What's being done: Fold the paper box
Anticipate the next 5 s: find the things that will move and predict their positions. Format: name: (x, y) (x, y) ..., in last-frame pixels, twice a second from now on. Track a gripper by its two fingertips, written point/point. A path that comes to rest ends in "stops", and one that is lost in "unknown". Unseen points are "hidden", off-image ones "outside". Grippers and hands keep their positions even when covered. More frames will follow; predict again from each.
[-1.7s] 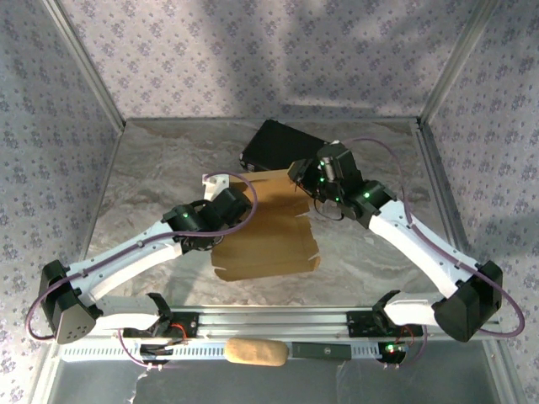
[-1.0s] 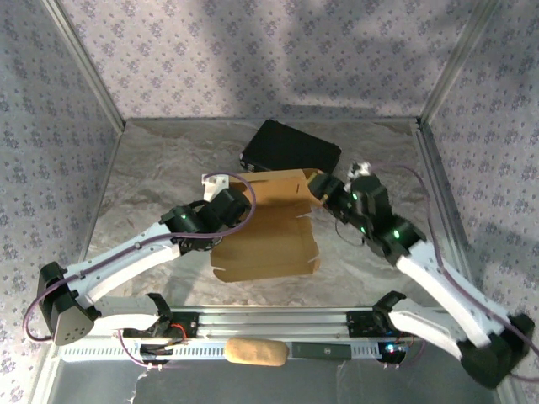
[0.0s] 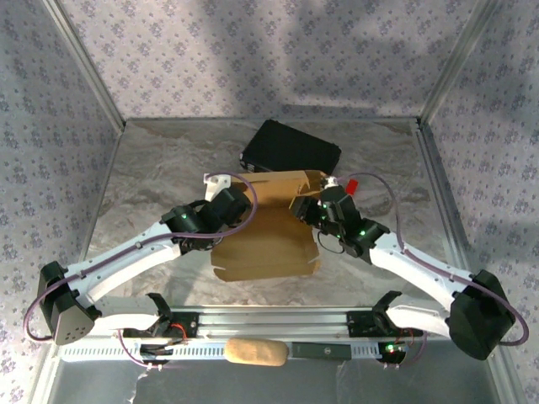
brown cardboard box: (266, 225) (259, 216) (251, 208) (248, 200) (248, 193) (248, 185) (248, 180) (246, 178) (247, 182) (250, 182) (254, 179)
robot's left gripper: (220, 201)/(221, 201) (217, 199)/(218, 199) (209, 187)/(210, 187) (217, 188)/(218, 188) (217, 184)/(218, 184) (218, 167)/(219, 167) (223, 165)/(223, 165) stops
robot's right gripper: (293, 203)/(300, 207) (284, 203)/(293, 205) (335, 164)/(340, 163) (313, 177)/(314, 175) (313, 180)/(314, 176) (315, 161)/(317, 160) (303, 160)/(305, 159) (290, 156)/(293, 154) (283, 156)/(289, 154) (284, 155)/(293, 152) (284, 153)/(295, 149)

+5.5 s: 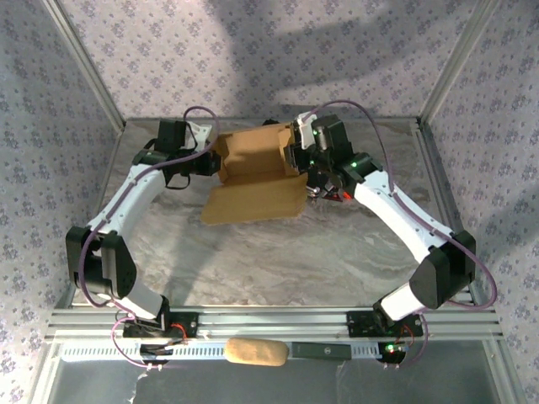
brown cardboard box: (256, 175) (263, 178) (266, 177) (268, 175) (268, 176) (268, 178) (269, 176) stops
robot's right gripper: (286, 151)/(295, 148) (293, 152)/(294, 151) (296, 149)/(299, 149) (299, 147)/(300, 147) (304, 147)/(304, 146) (303, 147)/(303, 147) (301, 147)/(312, 146) (303, 149)/(311, 148) (303, 148)/(304, 147) (296, 146)/(309, 144) (298, 140)/(306, 140)

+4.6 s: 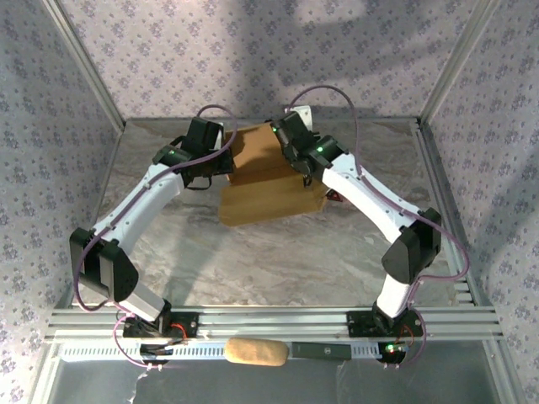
brown cardboard box: (269, 173) (269, 173) (267, 176) (263, 177) (263, 175) (269, 172) (275, 169) (270, 173) (253, 180) (240, 213) (243, 217)
robot's left gripper: (226, 162)/(227, 162) (227, 162)/(228, 162) (226, 161)/(227, 161) (227, 164)/(229, 164) (215, 158)/(234, 154) (212, 193)/(230, 184) (239, 200)/(252, 190) (244, 191)/(244, 190) (227, 166)/(227, 166) (238, 184)/(238, 184) (243, 186)/(243, 186)
robot's right gripper: (295, 143)/(310, 141) (299, 141)/(306, 140) (303, 143)/(304, 143) (306, 152)/(307, 152) (310, 156)/(311, 156) (329, 167)/(331, 167) (327, 176)/(329, 176) (319, 177)/(330, 185) (321, 160)/(342, 173) (297, 181)/(315, 175) (285, 199)/(300, 184)

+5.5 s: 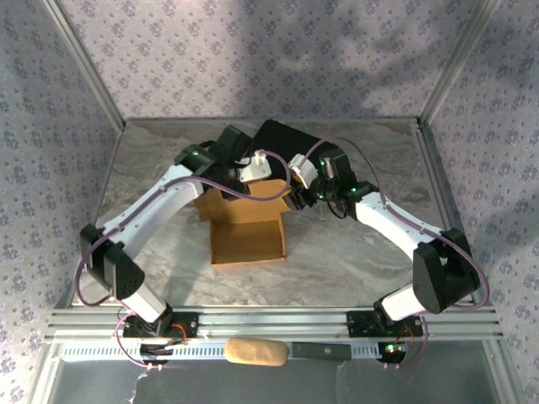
brown cardboard box: (245, 221) (245, 221) (246, 221) (246, 221) (246, 222) (245, 221) (245, 219) (245, 214) (245, 203) (243, 203) (244, 213)
robot's left gripper: (235, 169)/(241, 189) (175, 203)/(194, 210) (185, 203)/(201, 207) (196, 205)/(205, 206) (203, 208)/(207, 209) (205, 207)/(206, 207) (206, 207)/(206, 207) (206, 206)/(206, 206) (205, 191)/(206, 191) (207, 196)/(207, 196) (209, 205)/(210, 205)
robot's right gripper: (283, 195)/(295, 180) (282, 200)/(293, 186) (282, 201)/(293, 188) (280, 203)/(289, 191) (281, 203)/(286, 196) (278, 205)/(283, 199) (282, 205)/(287, 200) (280, 199)/(281, 199) (273, 181)/(273, 181) (273, 190)/(274, 190) (276, 196)/(276, 196)

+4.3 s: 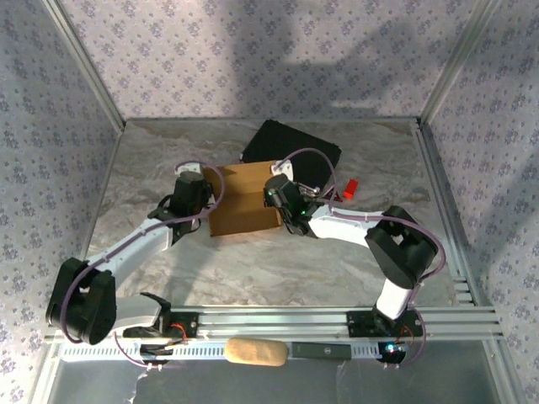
brown cardboard box: (243, 199) (244, 209) (245, 217) (246, 220) (248, 224) (250, 222) stops
robot's left gripper: (206, 188)/(206, 188) (209, 201)/(210, 201) (210, 210)/(210, 209) (212, 212)/(212, 212) (214, 215)/(214, 214) (216, 214)/(216, 214) (216, 215)/(216, 215) (216, 215)/(216, 215) (212, 219)/(222, 219) (199, 216)/(214, 213) (203, 220)/(214, 215)
robot's right gripper: (273, 182)/(274, 182) (275, 192)/(276, 192) (276, 198)/(277, 198) (278, 203)/(281, 202) (270, 217)/(286, 215) (282, 229)/(295, 231) (261, 197)/(269, 212) (263, 184)/(265, 200) (260, 198)/(260, 200) (262, 209)/(262, 210) (266, 223)/(267, 224)

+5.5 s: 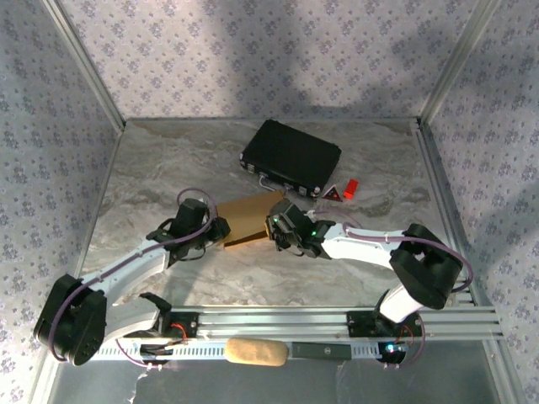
brown cardboard box: (251, 219) (251, 219) (255, 221) (259, 223) (264, 225) (265, 224) (265, 224) (261, 225) (259, 225) (254, 221) (249, 219)
robot's left gripper: (219, 232)/(227, 227) (225, 231)/(229, 229) (213, 235)/(221, 231) (219, 239)/(228, 235) (220, 237)/(230, 233) (226, 236)/(234, 233) (229, 232)/(232, 230) (225, 232)/(227, 231) (222, 231)/(223, 231) (218, 228)/(219, 228) (213, 231)/(214, 231)
robot's right gripper: (268, 225)/(268, 226) (268, 227)/(269, 228) (272, 227)/(275, 237) (274, 222)/(280, 237) (284, 233)/(290, 245) (283, 233)/(289, 245) (295, 214)/(309, 229) (303, 210)/(320, 216) (286, 218)/(300, 224) (276, 212)/(286, 218) (266, 213)/(273, 220)

